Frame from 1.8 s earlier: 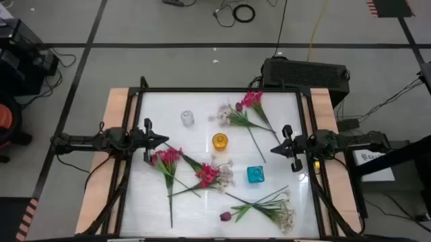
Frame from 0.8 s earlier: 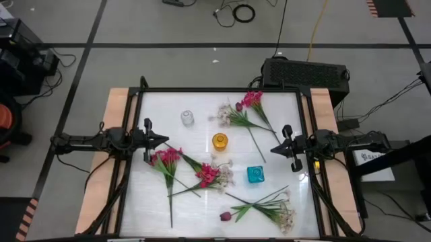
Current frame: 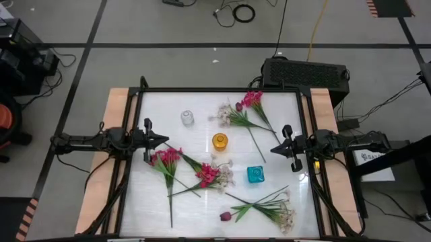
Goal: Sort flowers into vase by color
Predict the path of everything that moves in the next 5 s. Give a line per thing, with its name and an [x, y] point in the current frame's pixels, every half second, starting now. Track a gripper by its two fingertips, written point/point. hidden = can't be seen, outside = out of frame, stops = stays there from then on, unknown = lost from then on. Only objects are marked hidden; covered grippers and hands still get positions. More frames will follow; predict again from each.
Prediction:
robot's left gripper: [169, 139]/[169, 140] [169, 139]/[169, 140] [169, 139]/[169, 140] [169, 139]/[169, 140] [169, 139]/[169, 140] [169, 139]/[169, 140] [169, 139]/[169, 140] [169, 139]/[169, 140] [169, 139]/[169, 140] [169, 138]/[169, 139] [162, 127]/[162, 128]
robot's right gripper: [271, 151]/[271, 151] [271, 151]/[271, 151] [271, 151]/[271, 151] [271, 151]/[271, 151] [271, 151]/[271, 151] [271, 146]/[271, 146] [278, 128]/[278, 128] [277, 106]/[277, 106] [256, 131]/[256, 131] [248, 143]/[248, 143] [246, 138]/[246, 138]

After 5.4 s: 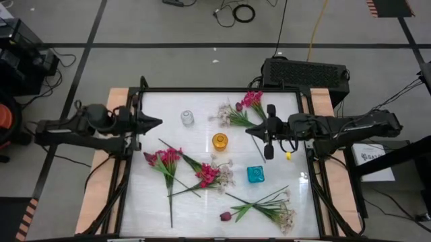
pink flower bunch: [259, 113] [259, 113] [259, 113] [259, 113] [259, 113] [260, 113] [259, 109] [252, 97] [242, 96] [235, 101] [232, 107]
robot's left gripper: [164, 120]/[164, 121] [181, 127]/[181, 128] [189, 131]/[189, 132] [189, 131]/[189, 132] [188, 131]/[188, 132] [188, 132]/[188, 133] [188, 132]/[188, 133] [192, 130]/[192, 131] [208, 130]/[209, 133] [214, 127]/[216, 140] [216, 133]/[215, 146]
robot's right gripper: [245, 131]/[245, 131] [240, 128]/[240, 128] [254, 103]/[254, 103] [260, 113]/[264, 110] [256, 116]/[263, 111] [257, 115]/[264, 111] [260, 109]/[260, 109] [246, 95]/[247, 95] [235, 103]/[235, 103] [223, 111]/[223, 111] [225, 116]/[225, 115]

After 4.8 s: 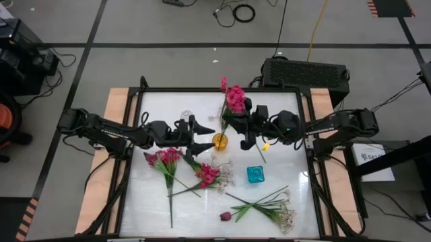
pink flower bunch: [231, 108] [234, 107] [235, 106] [236, 105] [239, 108] [238, 114] [238, 117] [237, 116] [236, 112] [234, 100] [231, 87]
robot's left gripper: [215, 132]/[215, 145] [219, 134]/[219, 147] [220, 135]/[221, 144] [220, 138]/[221, 138] [217, 138]/[217, 139] [207, 139]/[207, 139] [207, 140]/[207, 140] [207, 137]/[207, 139] [202, 130]/[203, 138] [202, 127]/[203, 135] [196, 117]/[197, 126]
robot's right gripper: [224, 115]/[224, 115] [227, 114]/[227, 114] [228, 114]/[228, 113] [228, 112]/[228, 111] [222, 119]/[223, 114] [224, 125]/[225, 114] [220, 126]/[221, 117] [220, 122]/[221, 121] [223, 123]/[223, 122] [224, 115]/[224, 114] [218, 98]/[218, 98]

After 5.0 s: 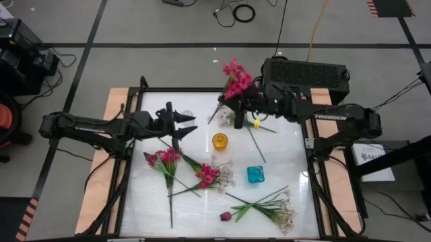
pink flower bunch: [231, 87] [207, 85] [196, 87] [194, 86] [193, 85] [188, 82] [183, 79] [177, 74] [173, 69] [177, 70] [184, 76]
robot's left gripper: [196, 117]/[197, 126] [186, 96]/[191, 109] [185, 88]/[190, 102] [191, 90]/[194, 102] [194, 92]/[195, 100] [194, 92]/[194, 93] [181, 80]/[181, 81] [174, 74]/[174, 75] [176, 76]/[176, 76] [178, 74]/[179, 74] [184, 80]/[185, 82]
robot's right gripper: [218, 98]/[218, 98] [197, 96]/[197, 95] [189, 99]/[190, 99] [189, 99]/[189, 99] [189, 100]/[189, 99] [189, 98]/[190, 96] [199, 99]/[203, 88] [216, 109]/[219, 96] [221, 124]/[223, 112] stops

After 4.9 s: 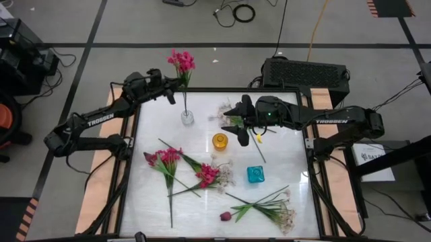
pink flower bunch: [183, 74] [188, 84] stops
pink flower bunch: [196, 167] [196, 167] [196, 167] [196, 167] [196, 167] [196, 167] [196, 166] [193, 160] [180, 141] [172, 129] [173, 126]
robot's left gripper: [184, 79]/[184, 80] [183, 87]/[186, 91] [168, 96]/[172, 102] [175, 133]/[173, 141] [186, 153]/[185, 162] [194, 160]/[191, 171] [195, 161]/[193, 168] [192, 157]/[191, 158] [184, 139]/[184, 139] [182, 127]/[182, 128] [189, 126]/[189, 127]
robot's right gripper: [221, 127]/[224, 114] [222, 127]/[224, 115] [222, 128]/[224, 115] [222, 128]/[224, 116] [224, 131]/[225, 118] [225, 132]/[226, 119] [225, 132]/[226, 120] [225, 132]/[226, 120] [218, 132]/[220, 119] [204, 136]/[205, 122] [204, 141]/[204, 126]

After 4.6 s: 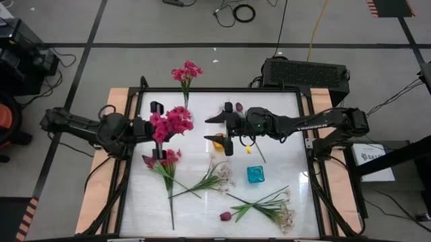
pink flower bunch: [171, 126] [173, 126] [175, 126] [177, 126] [172, 118] [170, 121] [158, 121] [147, 105] [165, 102] [182, 99] [194, 98]
robot's left gripper: [184, 127]/[184, 128] [190, 126]/[190, 127] [193, 127]/[193, 128] [197, 124]/[198, 130] [196, 121]/[198, 133] [192, 123]/[193, 129] [179, 119]/[179, 120] [168, 103]/[168, 103] [182, 96]/[182, 96] [195, 98]/[196, 99] [195, 98]/[196, 99]
robot's right gripper: [204, 136]/[205, 122] [204, 141]/[204, 126] [203, 139]/[203, 130] [203, 135]/[203, 135] [204, 134]/[204, 133] [204, 134]/[204, 134] [205, 137]/[205, 131] [205, 137]/[206, 127] [206, 133]/[207, 123] [211, 135]/[212, 126] [215, 135]/[216, 126]

